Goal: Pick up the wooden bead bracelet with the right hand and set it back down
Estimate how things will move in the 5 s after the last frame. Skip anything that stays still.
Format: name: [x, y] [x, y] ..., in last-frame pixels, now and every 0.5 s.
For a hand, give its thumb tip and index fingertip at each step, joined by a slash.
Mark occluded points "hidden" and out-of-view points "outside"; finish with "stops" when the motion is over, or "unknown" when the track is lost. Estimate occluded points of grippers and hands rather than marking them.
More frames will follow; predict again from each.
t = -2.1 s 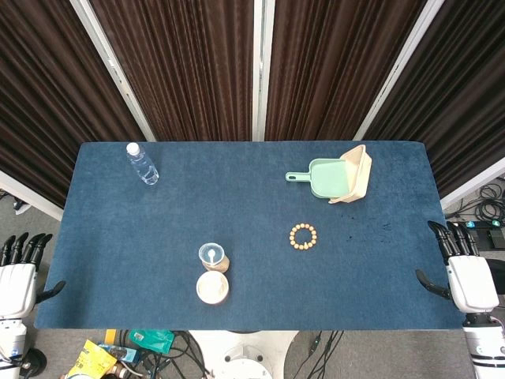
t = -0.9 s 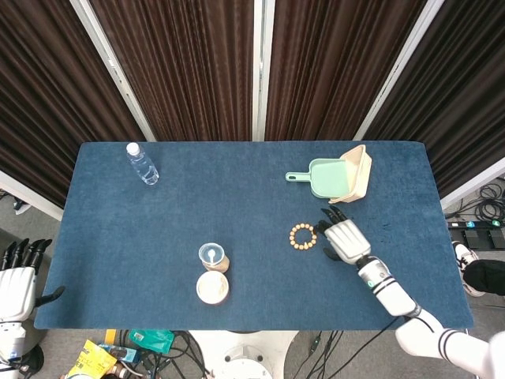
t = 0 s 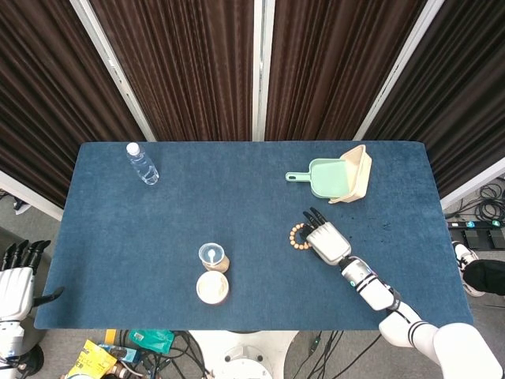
wooden bead bracelet: [303, 236] [307, 239] [311, 247] [317, 251] [317, 259] [317, 252] [318, 238] [314, 231] [313, 235] stops
left robot hand: [63, 287]/[50, 241] [64, 288]/[50, 241] [65, 287]/[51, 240] [71, 283]/[60, 235] [75, 281]/[67, 233] [77, 282]/[70, 234] [77, 284]/[70, 236] stops
right robot hand: [310, 245]/[301, 233] [315, 244]/[307, 234] [316, 243]/[312, 235] [324, 244]/[317, 241] [329, 246]/[311, 254] [330, 236]/[309, 245] [333, 225]/[308, 225] [341, 217]/[305, 221] [316, 223]/[303, 227] stops

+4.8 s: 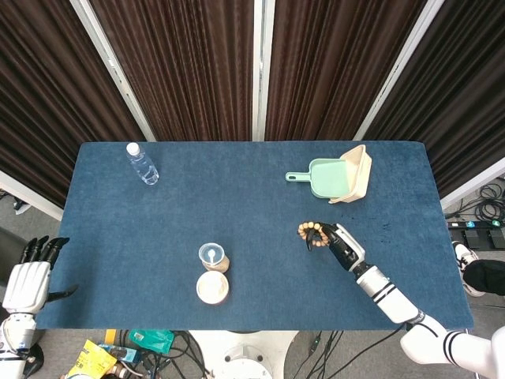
wooden bead bracelet: [313, 235] [313, 238] [311, 240] [312, 241] [319, 240] [320, 242] [321, 242] [319, 241] [314, 238] [321, 238] [324, 238]
right robot hand: [317, 223]/[305, 227] [311, 225]/[306, 223] [315, 227]/[306, 229] [318, 230]/[306, 233] [323, 230]/[308, 229] [324, 231]/[309, 228] [324, 231]/[310, 227] [324, 230]/[310, 227] [321, 228]/[310, 227] [326, 228]/[312, 225] [328, 228]/[312, 224]

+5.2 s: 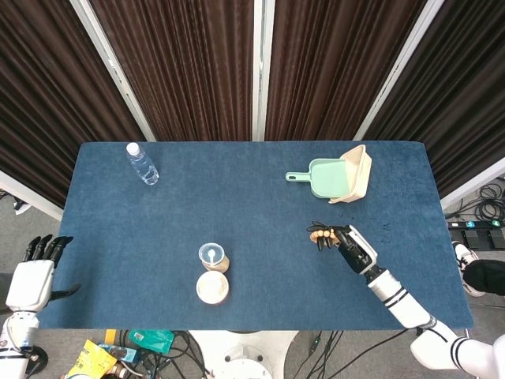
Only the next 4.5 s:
wooden bead bracelet: [324, 238] [321, 236] [322, 236] [325, 237] [324, 236] [325, 234] [330, 216] [328, 223] [316, 238] [316, 238]
right robot hand: [329, 227]/[312, 223] [326, 227]/[313, 223] [326, 227]/[314, 223] [328, 227]/[315, 222] [330, 226]/[316, 223] [337, 227]/[318, 222] [367, 223]/[330, 203] [345, 232]/[327, 208] [350, 250]/[351, 215] [395, 245]/[398, 205]

